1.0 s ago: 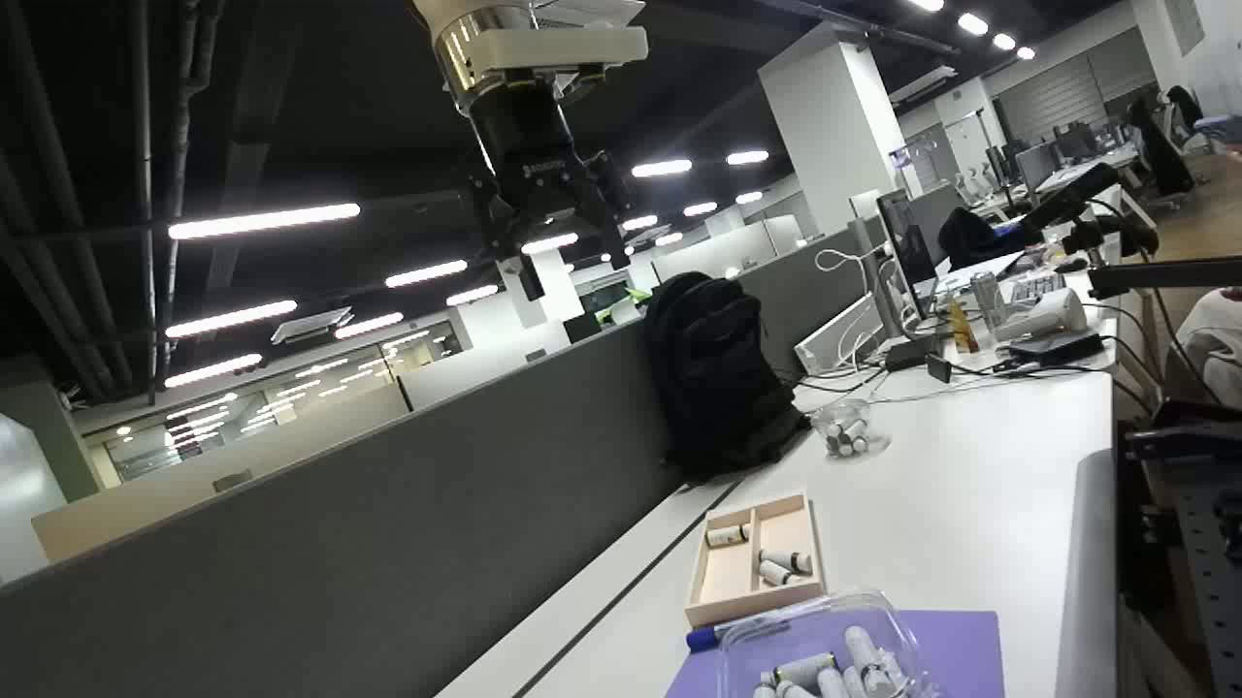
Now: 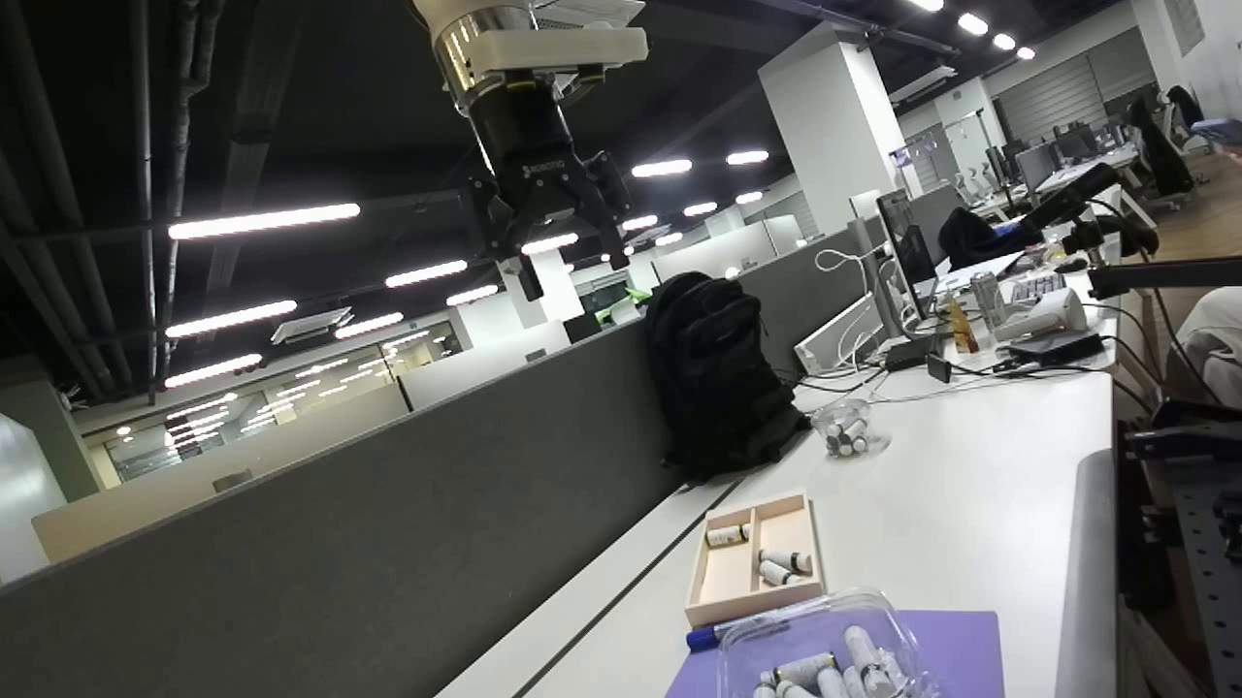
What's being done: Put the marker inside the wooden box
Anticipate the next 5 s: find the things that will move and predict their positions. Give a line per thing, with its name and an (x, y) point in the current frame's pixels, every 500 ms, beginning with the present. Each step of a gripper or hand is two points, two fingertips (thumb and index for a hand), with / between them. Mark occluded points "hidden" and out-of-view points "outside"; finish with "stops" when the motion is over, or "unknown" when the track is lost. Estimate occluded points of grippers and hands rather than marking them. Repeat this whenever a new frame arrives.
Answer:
human hand: outside outside (1207, 234)/(1184, 246) (1192, 206)/(1164, 219) (1170, 147)/(1155, 165) (1228, 160)/(1215, 188) outside outside outside outside (1238, 169)/(1230, 190)
gripper: (616, 270)/(539, 297) (629, 286)/(563, 314) (647, 330)/(605, 353) (618, 375)/(573, 407) (618, 378)/(573, 410) (638, 426)/(611, 463) (662, 513)/(646, 543) (698, 557)/(686, 585) (716, 575)/(716, 610) (710, 589)/(716, 630) (711, 596)/(719, 638)

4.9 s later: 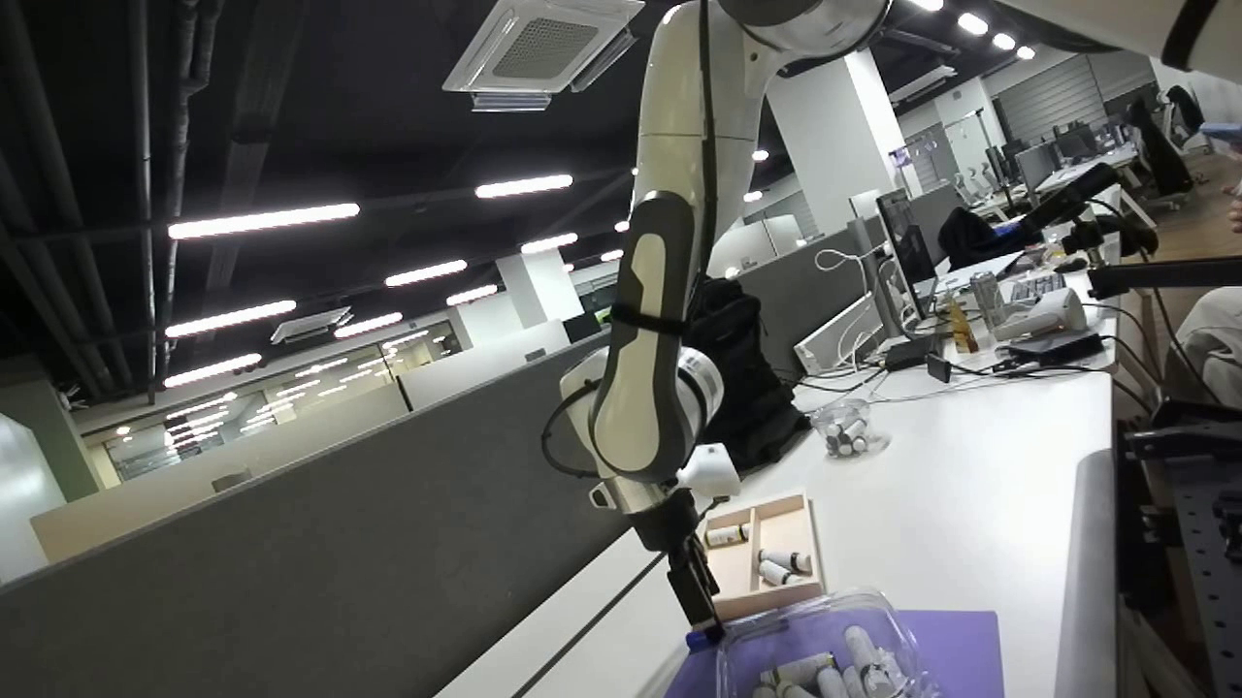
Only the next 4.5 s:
marker with blue cap: (736, 628) (736, 628) (736, 629) (736, 634) (724, 631) (680, 568) (679, 530) (695, 555) (698, 579) (703, 585)
human hand: (1238, 169)/(1230, 190) outside outside outside (1227, 155)/(1212, 175) (1206, 161)/(1179, 186) (1198, 213)/(1172, 232) (1207, 220)/(1181, 239) (1219, 212)/(1194, 229) (1226, 194)/(1204, 207)
gripper: (711, 593)/(719, 636) (706, 609)/(719, 653) (706, 623)/(720, 668) (703, 643)/(710, 667) (684, 647)/(687, 657) (641, 571)/(642, 581) (640, 528)/(642, 537) (660, 559)/(661, 568) (662, 584)/(663, 594) (661, 586)/(664, 606)

